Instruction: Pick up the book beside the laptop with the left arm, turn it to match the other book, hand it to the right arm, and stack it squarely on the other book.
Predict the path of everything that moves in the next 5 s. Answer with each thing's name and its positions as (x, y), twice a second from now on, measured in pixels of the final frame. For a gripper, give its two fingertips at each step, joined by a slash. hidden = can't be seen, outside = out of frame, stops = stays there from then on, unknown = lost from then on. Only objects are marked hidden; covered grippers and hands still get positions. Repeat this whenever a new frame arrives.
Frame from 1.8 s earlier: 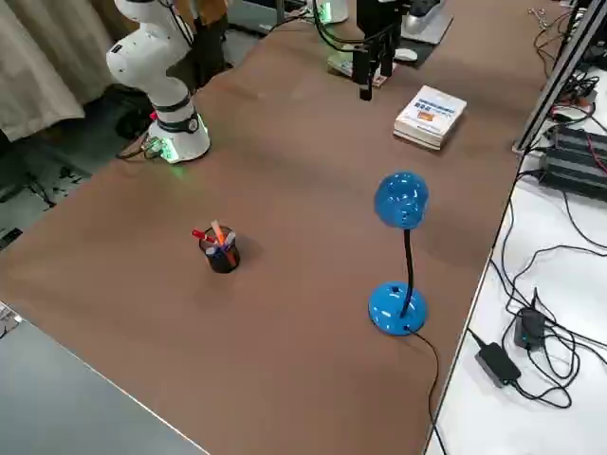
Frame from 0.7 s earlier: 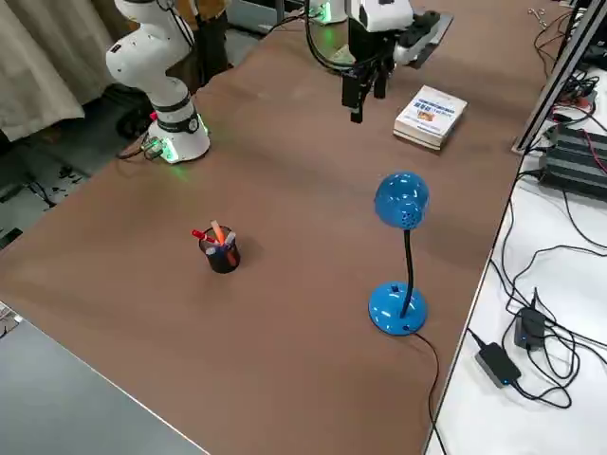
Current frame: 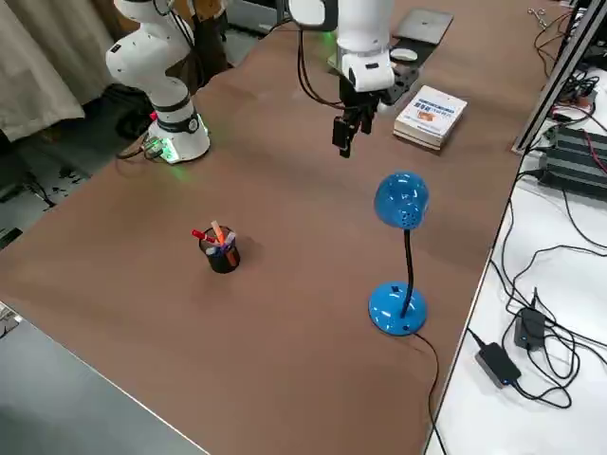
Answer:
book with colorful green and pink cover: (361, 66) (361, 66) (361, 66) (361, 66) (361, 66) (363, 65) (364, 64) (384, 51) (404, 38) (424, 26) (431, 40)
robot's left gripper: outside (381, 13)/(385, 20) (368, 36)/(372, 42) (366, 43)/(368, 50) (361, 46)/(363, 53) (362, 50)/(362, 56) (365, 55)/(365, 57) (383, 47)/(384, 49) (399, 28)/(400, 30) outside/(424, 1) (441, 6)/(443, 9)
robot's right gripper: (346, 154)/(365, 132) (345, 168)/(362, 147) (344, 170)/(359, 149) (351, 173)/(365, 152) (361, 169)/(373, 148) (363, 166)/(375, 145) (364, 165)/(375, 145) (366, 164)/(377, 143) (369, 161)/(381, 140) (378, 140)/(388, 127) (382, 128)/(383, 128)

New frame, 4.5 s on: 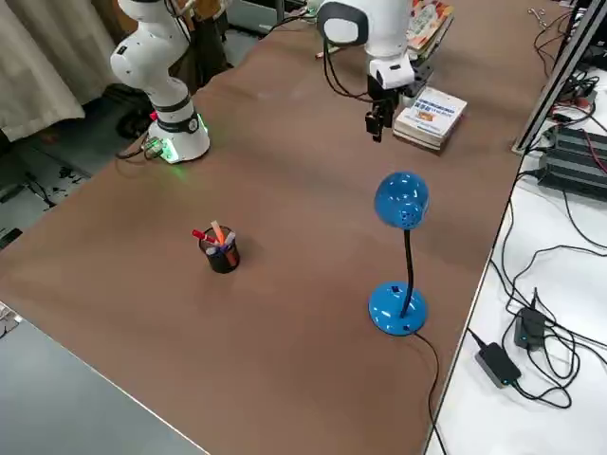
book with colorful green and pink cover: (424, 26) (431, 40) (438, 54) (445, 68) (436, 85) (436, 92) (439, 98) (434, 100) (429, 102) stops
robot's left gripper: outside/(424, 1) (441, 6)/(443, 9) (446, 27)/(448, 30) (454, 42)/(457, 45) (447, 59)/(450, 62) (457, 65)/(461, 67) (460, 72)/(463, 73) (460, 74)/(463, 76) (450, 82)/(455, 84) (449, 74)/(469, 81) (475, 21)/(492, 24)
robot's right gripper: (378, 140)/(388, 127) (382, 128)/(383, 128) (383, 130)/(383, 129) (391, 118)/(391, 118) (401, 108)/(402, 108) (413, 106)/(413, 106) (417, 111)/(417, 111) (424, 104)/(424, 103) (424, 101)/(425, 101) (428, 96)/(428, 96) (431, 83)/(432, 83)

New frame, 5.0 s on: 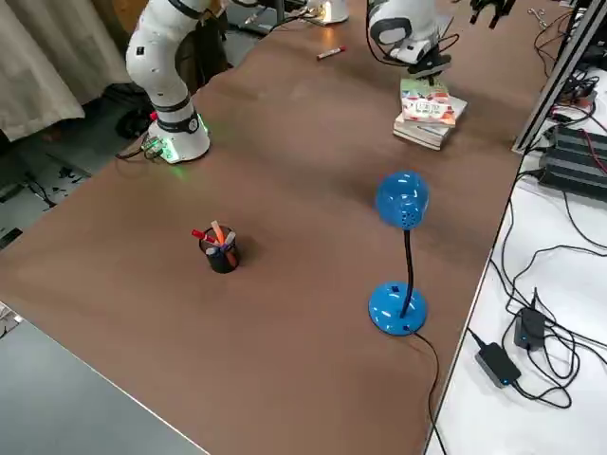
robot's left gripper: (475, 21)/(492, 24) outside outside outside outside stops
robot's right gripper: (431, 83)/(432, 83) (434, 86)/(434, 86) (436, 90)/(437, 90) (441, 94)/(442, 94) (446, 97)/(446, 96) (448, 96)/(449, 96) (451, 98)/(452, 98) stops

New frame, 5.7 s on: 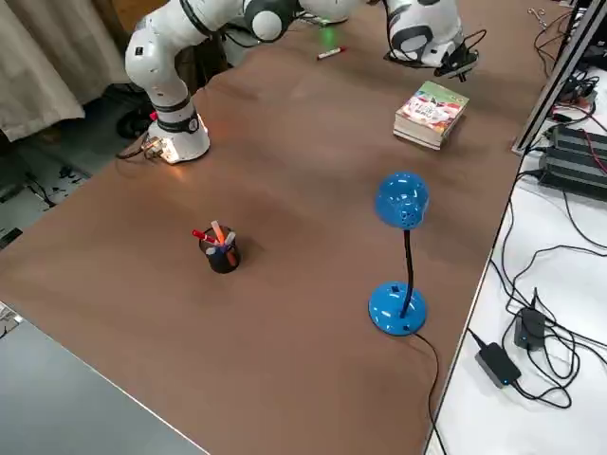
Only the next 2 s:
robot's right gripper: (463, 79)/(464, 79) (463, 69)/(478, 62) (435, 84)/(458, 67) (394, 122)/(413, 98) (365, 118)/(388, 95)

